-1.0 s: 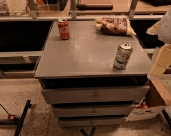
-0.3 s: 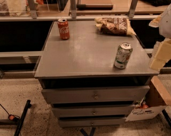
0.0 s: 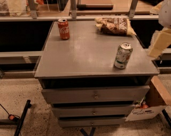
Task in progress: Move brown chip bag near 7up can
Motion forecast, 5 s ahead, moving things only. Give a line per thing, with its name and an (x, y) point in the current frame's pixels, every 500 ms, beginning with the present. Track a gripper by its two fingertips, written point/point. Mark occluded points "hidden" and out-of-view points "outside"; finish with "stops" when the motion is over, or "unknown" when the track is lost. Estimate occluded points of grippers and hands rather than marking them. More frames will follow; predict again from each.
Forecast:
robot gripper: (150, 58)/(150, 11) (147, 48)/(150, 3) (146, 45)/(150, 1) (146, 42)/(150, 0) (146, 36)/(149, 0) (144, 33)/(147, 0) (138, 35)/(141, 1) (134, 36)/(138, 9) (131, 37)/(135, 14) (130, 37)/(133, 17) (129, 37)/(131, 20)

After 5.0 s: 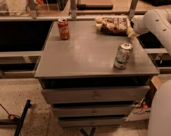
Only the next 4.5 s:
brown chip bag: (114, 26) (114, 26) (114, 26) (114, 26) (116, 27) (120, 30) (123, 34) (123, 37) (123, 40) (122, 43)
robot gripper: (129, 37)/(131, 20) (129, 36)/(130, 23) (129, 35)/(130, 27) (130, 34)/(130, 28) (133, 32)/(133, 26) (138, 33)/(138, 28) (143, 37)/(143, 31) (144, 41)/(144, 35) (145, 45)/(145, 39) (144, 49)/(145, 33)

